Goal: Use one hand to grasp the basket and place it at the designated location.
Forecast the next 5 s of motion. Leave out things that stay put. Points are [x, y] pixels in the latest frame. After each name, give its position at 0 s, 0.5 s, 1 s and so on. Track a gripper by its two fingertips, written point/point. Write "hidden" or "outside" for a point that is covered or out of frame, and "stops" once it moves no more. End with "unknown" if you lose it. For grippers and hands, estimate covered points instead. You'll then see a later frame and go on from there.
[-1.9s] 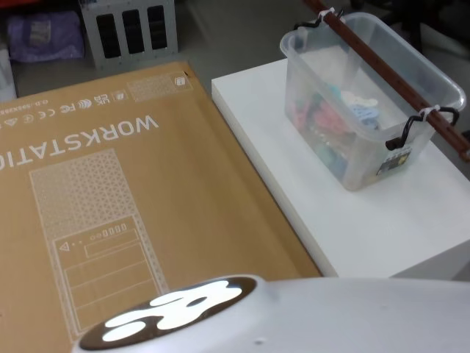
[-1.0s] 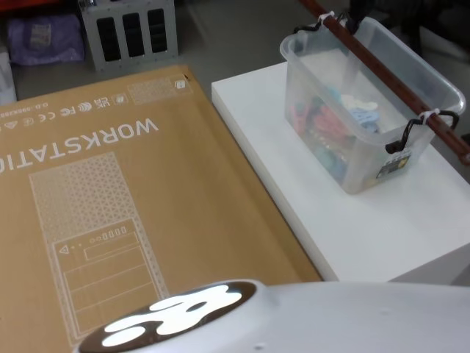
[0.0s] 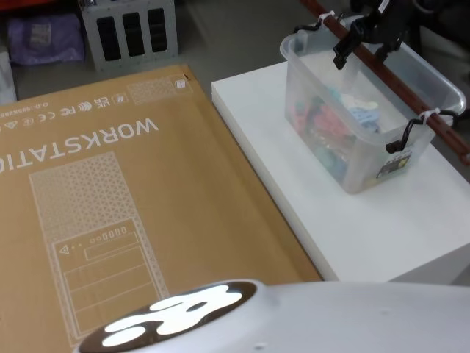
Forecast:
clear plastic basket with wooden handle: [367, 103] [367, 103] [367, 103] [367, 103] [367, 103] [365, 100] [363, 88] [361, 75] [357, 51] [352, 40] [322, 41]
black robot gripper: [339, 67]/[378, 62] [337, 74]/[377, 68] [342, 79]/[382, 74] [345, 76]/[378, 72] [353, 75]/[370, 73] [356, 72]/[367, 69] [354, 59]/[365, 56] [351, 46]/[362, 43] [347, 20]/[358, 17] [342, 5]/[353, 2] [311, 8]/[321, 4]

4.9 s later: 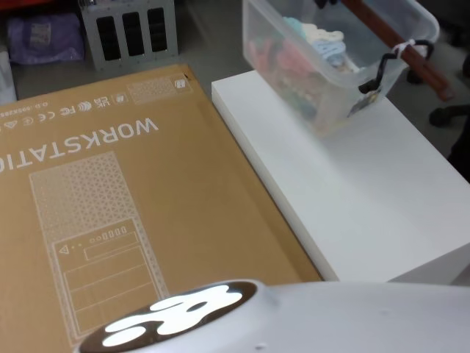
clear plastic basket with wooden handle: [331, 39] [284, 48] [242, 57] [204, 69] [166, 82] [134, 107] [126, 141] [131, 161] [135, 181] [140, 201] [141, 207]
black robot gripper: [321, 7]/[331, 3] [272, 15]/[282, 10] [231, 24]/[239, 18] [198, 36]/[205, 29] [160, 54]/[165, 46] [128, 88]/[131, 79] [120, 124]/[120, 113] [124, 144]/[124, 133] [129, 165]/[128, 153] [133, 185]/[132, 173] [135, 194]/[134, 181]

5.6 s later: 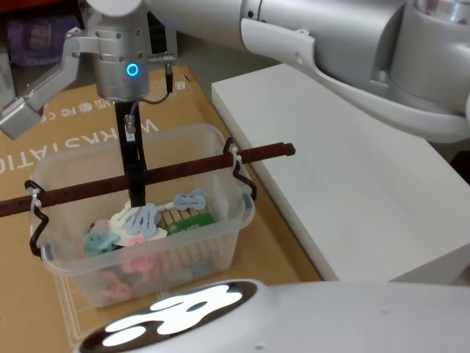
black robot gripper: [138, 205]/[137, 191] [140, 212]/[137, 182] [141, 213]/[135, 169] [143, 213]/[137, 164] [140, 202]/[134, 156] [134, 182]/[129, 139] [130, 164]/[126, 122] [130, 160]/[126, 118] [130, 159]/[126, 117] [133, 168]/[130, 126] [137, 180]/[132, 138]

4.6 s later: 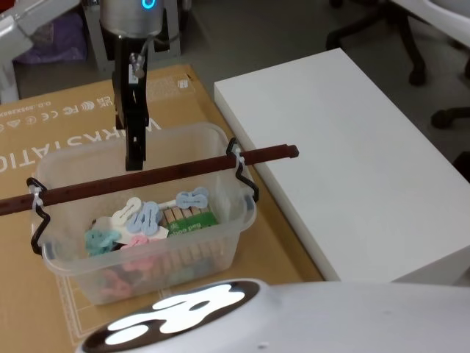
clear plastic basket with wooden handle: [143, 211] [143, 211] [143, 211] [143, 211] [143, 211] [143, 211] [143, 211] [143, 211] [143, 212] [143, 216] [145, 224]
black robot gripper: [134, 170]/[131, 128] [138, 182]/[133, 140] [142, 192]/[135, 150] [144, 196]/[138, 154] [146, 196]/[139, 155] [147, 201]/[140, 160] [148, 212]/[141, 167] [151, 221]/[144, 174] [152, 222]/[145, 177] [150, 216]/[146, 186] [148, 209]/[147, 195]

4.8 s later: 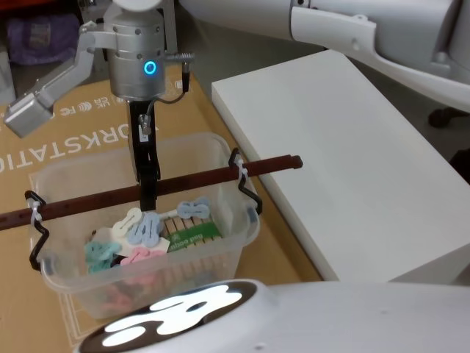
clear plastic basket with wooden handle: [145, 224] [145, 224] [145, 224] [151, 210] [147, 188] [142, 168] [137, 149] [138, 133] [144, 119] [157, 111] [175, 104]
black robot gripper: [148, 210]/[147, 195] [148, 209]/[147, 196] [149, 209]/[148, 196] [154, 193]/[153, 181] [150, 171]/[150, 159] [145, 150]/[146, 139] [140, 131]/[141, 120] [141, 113]/[143, 103] [148, 99]/[150, 89] [160, 90]/[164, 80] [176, 80]/[181, 71]

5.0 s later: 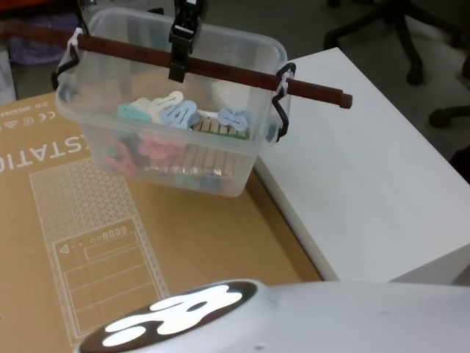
clear plastic basket with wooden handle: [175, 104] [203, 100] [234, 96] [268, 93] [294, 92] [315, 93] [337, 95] [353, 98] [360, 104] [362, 115] [361, 121]
black robot gripper: [176, 80]/[181, 71] [204, 73]/[210, 65] [235, 68]/[242, 62] [268, 67]/[276, 61] [293, 66]/[303, 61] [315, 67]/[324, 62] [336, 68]/[346, 63] [352, 71]/[362, 67] [358, 78]/[368, 74] [358, 87]/[368, 84] [355, 99]/[367, 97]

